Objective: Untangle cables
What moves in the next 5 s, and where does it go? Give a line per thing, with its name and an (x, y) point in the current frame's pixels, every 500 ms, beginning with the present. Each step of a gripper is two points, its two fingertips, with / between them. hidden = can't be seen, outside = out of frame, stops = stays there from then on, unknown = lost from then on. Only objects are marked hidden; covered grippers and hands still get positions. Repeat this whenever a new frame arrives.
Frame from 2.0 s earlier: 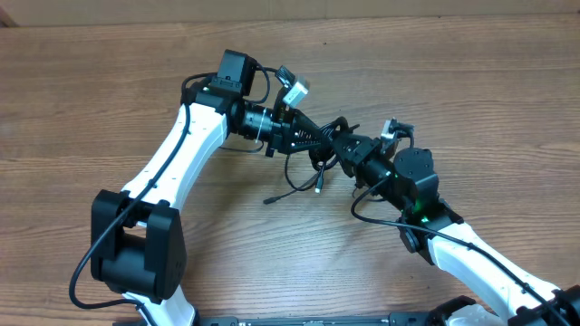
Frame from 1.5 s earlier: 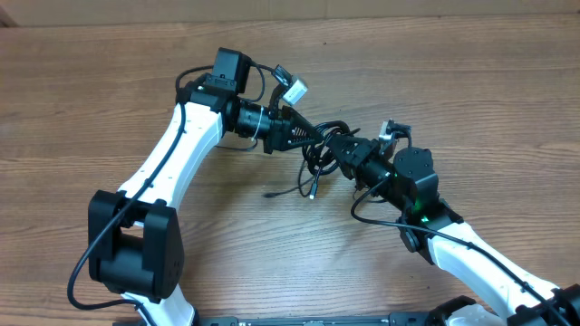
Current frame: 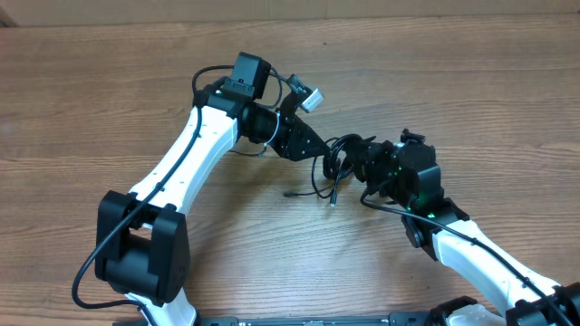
tangled black cables: (338, 162) (337, 162) (336, 162) (320, 147) (314, 139) (326, 147) (334, 152) (337, 151) (339, 150) stops
robot's left gripper: (322, 145)/(329, 151) (333, 151)/(342, 161) (336, 150)/(338, 152) (326, 138)/(327, 139) (306, 128)/(306, 128) (322, 137)/(322, 137) (335, 147)/(335, 147) (341, 153)/(341, 153) (343, 148)/(343, 148) (346, 149)/(346, 149) (347, 152)/(347, 153)
robot's right gripper: (346, 144)/(346, 144) (347, 146)/(347, 146) (346, 146)/(346, 146) (340, 141)/(340, 141) (321, 144)/(322, 145) (333, 140)/(335, 145) (343, 142)/(345, 147) (345, 137)/(347, 143) (342, 124)/(347, 142) (340, 122)/(344, 134) (340, 126)/(340, 126)

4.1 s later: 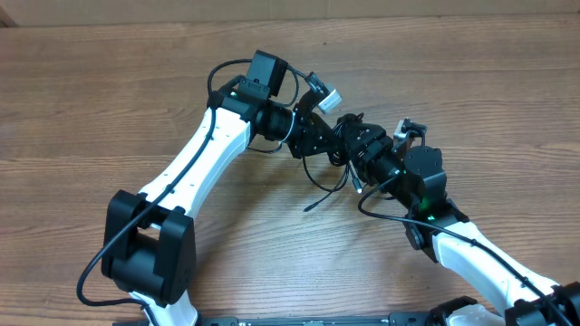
tangled black cables: (340, 150) (342, 151) (343, 151) (324, 136) (336, 139) (320, 137) (318, 138) (331, 148) (333, 159) stops
robot's left gripper: (344, 147)/(344, 147) (346, 148)/(346, 148) (346, 154)/(346, 154) (306, 123)/(307, 123) (314, 129)/(314, 129) (273, 119)/(273, 119) (311, 126)/(311, 126) (326, 136)/(327, 137) (270, 138)/(302, 129) (307, 150)/(335, 153) (333, 148)/(334, 148)
robot's right gripper: (342, 123)/(347, 141) (339, 120)/(342, 131) (339, 128)/(339, 128) (331, 132)/(331, 132) (352, 128)/(352, 128) (405, 113)/(405, 114) (386, 131)/(386, 139) (383, 135)/(384, 143) (381, 141)/(382, 151) (382, 147)/(384, 161) (383, 156)/(392, 188)

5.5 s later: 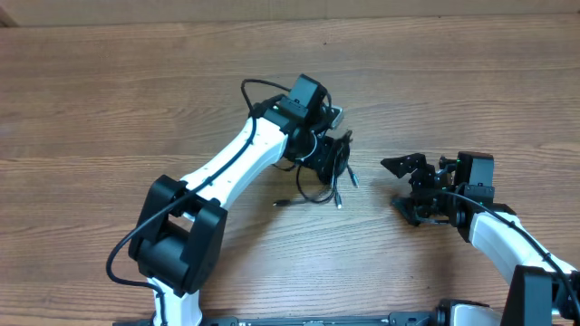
tangled black cables: (333, 167) (333, 172) (333, 171) (333, 170) (329, 168) (323, 166) (317, 164) (301, 150) (282, 133) (311, 155) (321, 162)
robot's left gripper: (328, 164)/(328, 164) (328, 166)/(328, 166) (317, 153)/(317, 153) (325, 161)/(325, 161) (336, 168)/(336, 169) (349, 164)/(349, 164) (332, 142)/(332, 142) (280, 117)/(280, 117) (244, 111)/(244, 111) (297, 114)/(303, 114) (244, 137)/(275, 120)
robot's right gripper: (383, 164)/(392, 198) (384, 160)/(392, 192) (365, 149)/(367, 162) (344, 151)/(346, 160) (346, 153)/(347, 156) (341, 150)/(342, 152) (342, 165)/(342, 165) (354, 164)/(354, 164) (376, 153)/(377, 154) (378, 160)/(379, 162) (373, 155)/(385, 166)

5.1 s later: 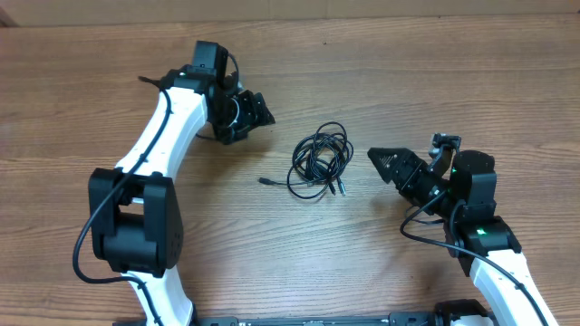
tangled black cables: (320, 161) (320, 161) (320, 161) (320, 161) (320, 161) (320, 160) (319, 158) (312, 152) (351, 124) (350, 124) (359, 131)
robot's left gripper: (252, 136)/(275, 123) (299, 144)/(318, 130) (309, 122)/(334, 134) (318, 117)/(333, 146) (323, 110)/(340, 145) (322, 110)/(341, 143) (323, 119)/(329, 130) (315, 117)/(315, 117) (349, 98)/(349, 98) (342, 97)/(342, 97) (361, 109)/(361, 109)
robot's right gripper: (370, 152)/(388, 168) (370, 151)/(390, 169) (372, 159)/(392, 179) (372, 159)/(393, 178) (373, 159)/(393, 178) (373, 159)/(393, 178) (373, 159)/(393, 178) (371, 161)/(388, 178) (365, 170)/(381, 181) (369, 152)/(382, 168) (364, 146)/(381, 166)

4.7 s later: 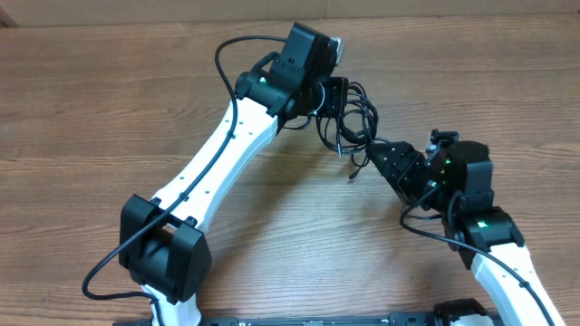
tangled black cables: (350, 124) (365, 131) (374, 128) (366, 134) (344, 150) (356, 172) (369, 174) stops
robot's left gripper: (344, 100)/(344, 100) (370, 115)/(370, 115) (331, 74)/(331, 74) (313, 86)/(314, 86) (294, 115)/(339, 115) (279, 103)/(319, 95) (287, 99)/(315, 100) (327, 155)/(359, 149) (354, 183)/(354, 183) (329, 126)/(350, 122) (344, 145)/(364, 161)
robot's right gripper: (368, 150)/(382, 169) (372, 152)/(391, 174) (405, 153)/(429, 181) (391, 158)/(391, 159) (370, 159)/(370, 160) (368, 140)/(373, 146) (380, 136)/(396, 154) (434, 134)/(451, 164) (430, 139)/(452, 170) stops

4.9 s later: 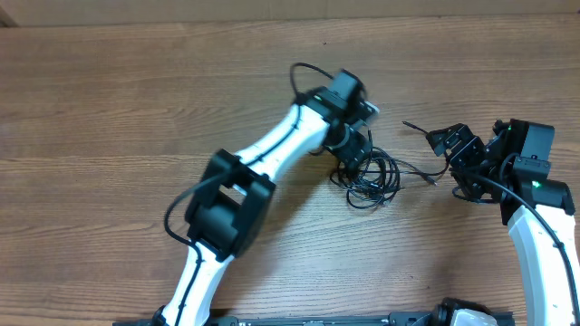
tangled black cables: (373, 175) (371, 174) (343, 153) (303, 125) (311, 120) (318, 107) (337, 110) (377, 130) (419, 157) (413, 158) (411, 160)
robot's left gripper: (340, 142)/(364, 159) (340, 146)/(351, 155) (304, 138)/(304, 138) (307, 91)/(307, 91) (301, 92)/(302, 92) (315, 74)/(315, 74) (317, 68)/(317, 68) (198, 26)/(199, 26) (89, 18)/(89, 18) (130, 49)/(149, 38) (231, 65)/(261, 53)
robot's right gripper: (429, 137)/(452, 169) (428, 139)/(451, 172) (396, 147)/(422, 175) (336, 147)/(354, 166) (338, 154)/(360, 181) (330, 130)/(355, 147) (351, 119)/(363, 128) (411, 145)/(425, 159) (452, 158)/(477, 184) (441, 147)/(470, 181) (413, 161)/(439, 195)

